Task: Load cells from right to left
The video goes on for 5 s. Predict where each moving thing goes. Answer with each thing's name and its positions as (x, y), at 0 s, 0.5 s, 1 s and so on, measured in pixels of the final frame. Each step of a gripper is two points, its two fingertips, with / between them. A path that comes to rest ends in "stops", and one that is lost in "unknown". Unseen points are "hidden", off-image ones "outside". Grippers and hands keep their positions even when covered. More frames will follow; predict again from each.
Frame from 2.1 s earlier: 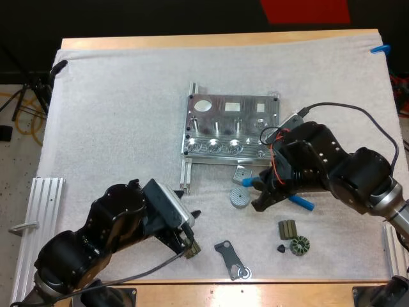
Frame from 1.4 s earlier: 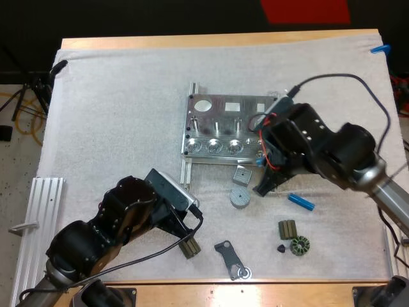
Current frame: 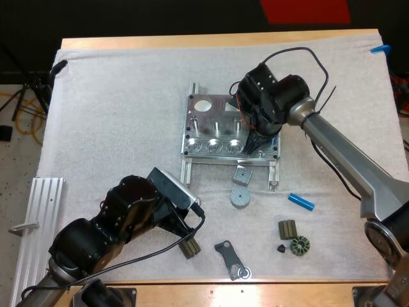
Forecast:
robot's right gripper: (259, 132)/(262, 124) (260, 134)/(262, 126) (260, 137)/(262, 128) (259, 138)/(262, 127) (257, 128)/(262, 112) (261, 127)/(267, 110) (262, 129)/(267, 113) (260, 124)/(265, 108) (267, 125)/(274, 109) (279, 141)/(290, 126) (290, 143)/(302, 127)

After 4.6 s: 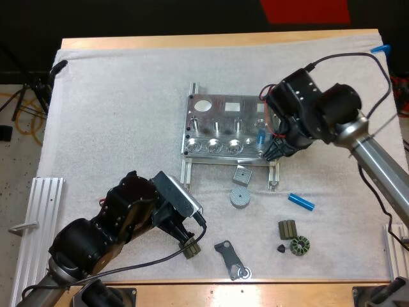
robot's left gripper: (178, 184)/(197, 199) (178, 184)/(197, 199) (188, 181)/(203, 202) (197, 179)/(208, 203) (213, 175)/(222, 200) (235, 175)/(242, 200) (268, 177)/(272, 202) (293, 168)/(290, 192) (303, 179)/(297, 200) (303, 185)/(296, 204) (309, 180)/(302, 199)
robot's right gripper: (281, 143)/(292, 127) (293, 146)/(306, 130) (309, 162)/(331, 140) (321, 169)/(345, 146) (328, 175)/(353, 152) (339, 211)/(361, 189) (344, 219)/(368, 197) (344, 226)/(366, 206) (349, 230)/(373, 209) stops

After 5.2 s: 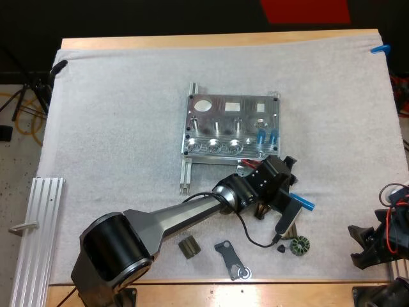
blue cylindrical battery cell: (301, 201) (301, 201) (301, 201) (301, 201) (302, 201) (302, 201) (302, 201) (302, 201) (302, 202) (300, 204) (294, 211)
robot's left gripper: (305, 179)/(298, 198) (298, 183)/(294, 203) (305, 189)/(299, 209) (304, 196)/(304, 197) (302, 196)/(302, 196) (294, 176)/(292, 203) (282, 175)/(281, 204) (267, 178)/(267, 210) (253, 186)/(253, 218) stops
robot's right gripper: (349, 232)/(372, 209) (347, 234)/(369, 211) (344, 237)/(364, 214) (344, 237)/(365, 214) (349, 234)/(371, 211) (343, 232)/(362, 209) (327, 214)/(344, 193) (310, 206)/(328, 188) (320, 197)/(339, 182) (319, 197)/(337, 183) (296, 207)/(312, 191)

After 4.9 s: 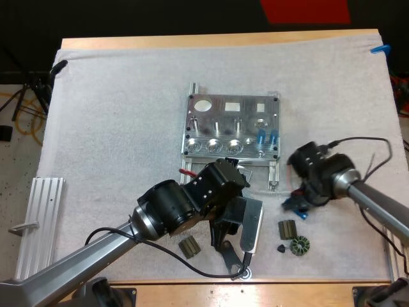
blue cylindrical battery cell: (295, 210) (290, 216) (288, 219) (288, 219) (288, 219) (288, 219) (288, 219) (287, 219) (284, 219) (271, 221) (268, 222)
robot's left gripper: (252, 185)/(252, 218) (252, 185)/(252, 218) (252, 185)/(253, 218) (254, 188)/(255, 220) (254, 189)/(256, 221) (255, 189)/(257, 222) (255, 189)/(257, 222) (253, 191)/(255, 224) (253, 192)/(255, 224) (252, 192)/(254, 224) (245, 196)/(253, 227)
robot's right gripper: (303, 205)/(320, 190) (280, 211)/(296, 196) (293, 192)/(310, 176) (318, 202)/(338, 185) (326, 216)/(347, 203) (323, 217)/(344, 205) (316, 218)/(336, 206) (308, 213)/(327, 200) (302, 219)/(321, 206) (278, 211)/(295, 198) (276, 197)/(294, 181)

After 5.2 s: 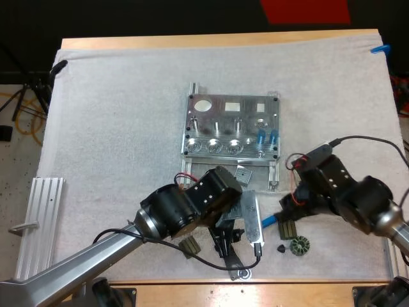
blue cylindrical battery cell: (268, 221) (268, 221) (268, 222) (268, 222) (268, 222) (268, 222) (267, 222) (265, 225) (263, 227) (257, 223) (251, 220)
robot's left gripper: (242, 200)/(252, 230) (244, 202)/(257, 229) (251, 205)/(264, 230) (262, 200)/(276, 224) (261, 205)/(274, 228) (262, 206)/(275, 229) (262, 209)/(275, 231) (269, 222)/(274, 230) (261, 226)/(264, 234) (253, 217)/(256, 227) (241, 215)/(244, 226)
robot's right gripper: (283, 204)/(300, 186) (293, 225)/(308, 204) (295, 223)/(312, 203) (301, 227)/(318, 207) (301, 227)/(319, 207) (301, 226)/(319, 207) (301, 226)/(319, 207) (301, 226)/(319, 207) (301, 226)/(319, 207) (292, 225)/(309, 207) (278, 222)/(291, 205)

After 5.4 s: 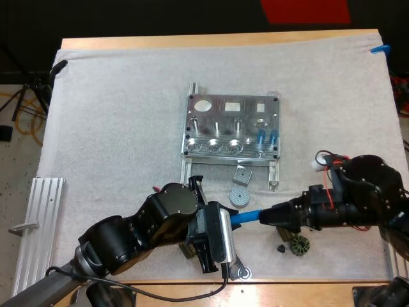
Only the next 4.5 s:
blue cylindrical battery cell: (246, 217) (246, 216) (247, 214) (247, 212) (249, 212) (257, 212) (264, 212) (269, 194) (273, 170) (272, 145)
robot's left gripper: (239, 214)/(243, 226) (240, 214)/(243, 226) (243, 209)/(247, 220) (243, 208)/(247, 220) (240, 204)/(248, 226) (222, 188)/(242, 217) (185, 186)/(214, 201) (163, 187)/(194, 193) stops
robot's right gripper: (261, 217)/(272, 203) (252, 211)/(263, 198) (252, 211)/(261, 200) (254, 208)/(258, 203) (254, 208)/(258, 202) (256, 205)/(260, 198) (266, 210)/(270, 203) (282, 203)/(287, 194) (288, 186)/(293, 176) (271, 146)/(276, 136)

